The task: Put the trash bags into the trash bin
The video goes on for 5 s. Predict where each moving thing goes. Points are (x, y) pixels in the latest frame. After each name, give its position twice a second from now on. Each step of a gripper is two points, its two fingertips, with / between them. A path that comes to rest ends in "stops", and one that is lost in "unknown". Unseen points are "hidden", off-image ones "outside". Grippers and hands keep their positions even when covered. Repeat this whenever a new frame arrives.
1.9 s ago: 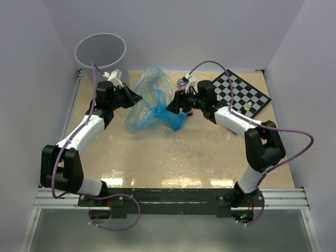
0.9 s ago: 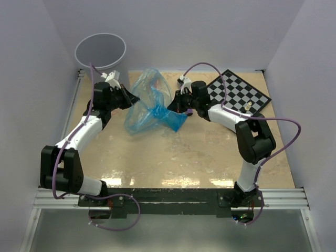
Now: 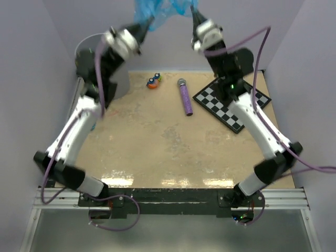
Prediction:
translucent blue trash bag: (164, 7) (170, 108) (169, 133) (167, 42) (174, 38) (174, 111) (172, 104) (176, 44) (175, 109) (184, 142) (192, 133)
robot's left gripper: (152, 16)/(152, 16) (145, 155)/(145, 155) (148, 118)/(148, 118) (134, 17)/(134, 17) (160, 75)/(160, 75) (153, 147)/(153, 147) (148, 84)/(148, 84) outside (152, 147)/(152, 147) (158, 113)/(161, 131) (141, 54)/(157, 78)
robot's right gripper: (193, 6)/(193, 6) (206, 145)/(206, 145) (192, 108)/(192, 108) (201, 8)/(201, 8) (207, 56)/(207, 56) (208, 123)/(208, 123) (199, 72)/(199, 72) outside (200, 138)/(200, 138) (206, 99)/(206, 99) (222, 82)/(222, 82)

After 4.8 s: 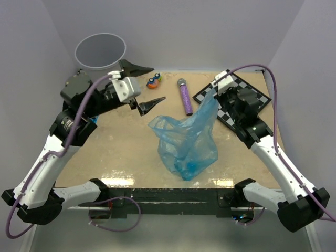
translucent blue trash bag: (187, 142) (200, 118) (206, 113) (206, 112) (208, 101) (219, 71) (221, 49) (199, 48) (168, 61) (148, 71) (146, 85)
grey trash bin: (103, 65) (103, 65) (103, 65) (105, 67) (125, 82) (150, 103) (164, 115) stops
robot's left gripper: (154, 69)/(165, 95) (110, 46)/(125, 61) (112, 50)/(122, 60) (121, 64)/(122, 65) (140, 90)/(140, 91) (167, 127)/(167, 128) (166, 111)/(167, 127) (140, 90)/(148, 105) (115, 87)/(128, 100) (107, 89)/(121, 100) (106, 89)/(120, 100)
robot's right gripper: (219, 86)/(219, 86) (226, 74)/(226, 74) (232, 75)/(232, 74) (232, 74)/(232, 74) (231, 62)/(231, 62) (254, 19)/(254, 19) (236, 7)/(236, 7) outside (167, 0)/(167, 0) (142, 10)/(142, 10) (153, 24)/(153, 23)

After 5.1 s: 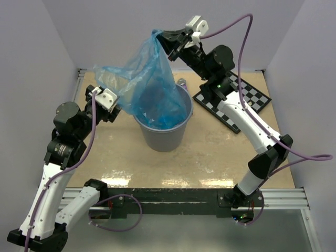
translucent blue trash bag: (147, 88) (153, 97) (160, 102) (165, 106) (164, 106) (164, 106) (164, 107) (163, 106) (164, 111) (163, 114) (163, 115)
robot's left gripper: (105, 89)/(120, 100) (101, 82)/(119, 94) (105, 79)/(123, 88) (132, 77)/(145, 86) (137, 90)/(139, 91) (122, 93)/(135, 98) (128, 94)/(132, 94) (131, 91)/(131, 91) (123, 113)/(123, 113) (123, 127)/(123, 127) (118, 122)/(118, 122)
robot's right gripper: (154, 31)/(154, 31) (180, 57)/(180, 57) (187, 80)/(187, 80) (189, 82)/(189, 82) (191, 84)/(191, 84) (190, 84)/(190, 84) (190, 86)/(190, 86) (191, 87)/(191, 87) (197, 90)/(198, 90) (200, 104)/(200, 104) (200, 109)/(200, 109)

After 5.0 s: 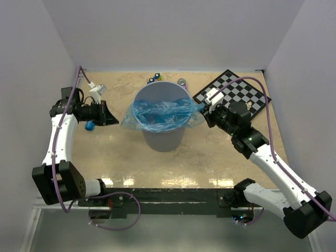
translucent blue trash bag: (163, 115) (163, 115) (162, 115) (163, 114) (164, 114) (163, 113) (162, 112) (160, 106) (158, 104) (157, 104) (158, 101)
grey trash bin: (163, 115) (163, 115) (163, 115) (163, 115) (163, 115) (163, 115) (162, 113) (162, 108) (161, 107) stops
robot's left gripper: (118, 122)/(119, 122) (124, 129)/(127, 132) (127, 129)/(128, 130) (126, 121)/(126, 121) (128, 120)/(128, 120) (127, 126)/(127, 126) (121, 121)/(121, 121) (117, 99)/(121, 103) (114, 92)/(121, 103) (126, 100)/(127, 104) (126, 86)/(126, 86)
robot's right gripper: (200, 110)/(200, 109) (199, 105)/(199, 105) (197, 104)/(197, 104) (197, 104)/(198, 104) (197, 104)/(197, 104) (204, 106)/(204, 106) (203, 109)/(203, 109) (197, 103)/(203, 99) (192, 102)/(198, 90) (189, 101)/(189, 99) (186, 85)/(186, 85)

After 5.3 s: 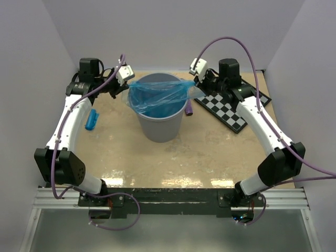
robot's left gripper: (129, 87)/(129, 87) (131, 75)/(131, 75) (132, 67)/(132, 67) (136, 77)/(136, 77) (116, 91)/(120, 94) (126, 77)/(132, 90) (144, 88)/(146, 94) (136, 96)/(136, 96) (137, 125)/(137, 125) (128, 123)/(132, 134) (103, 93)/(113, 99)
robot's right gripper: (195, 85)/(195, 84) (186, 87)/(189, 78) (182, 78)/(182, 77) (186, 77)/(187, 76) (194, 87)/(197, 84) (201, 88)/(206, 76) (187, 91)/(188, 87) (195, 91)/(195, 91) (190, 123)/(190, 123) (193, 125)/(194, 117) (205, 104)/(210, 93)

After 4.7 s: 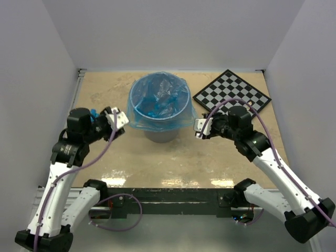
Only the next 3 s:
robot's left gripper: (116, 116)/(123, 127) (114, 95)/(121, 98) (133, 101)/(133, 101) (131, 110)/(133, 110) (124, 105)/(127, 106) (114, 98)/(121, 99) unknown
robot's right gripper: (200, 124)/(202, 114) (195, 92)/(200, 80) (166, 93)/(168, 82) (149, 99)/(148, 96) (156, 117)/(155, 115) (150, 92)/(150, 83) unknown

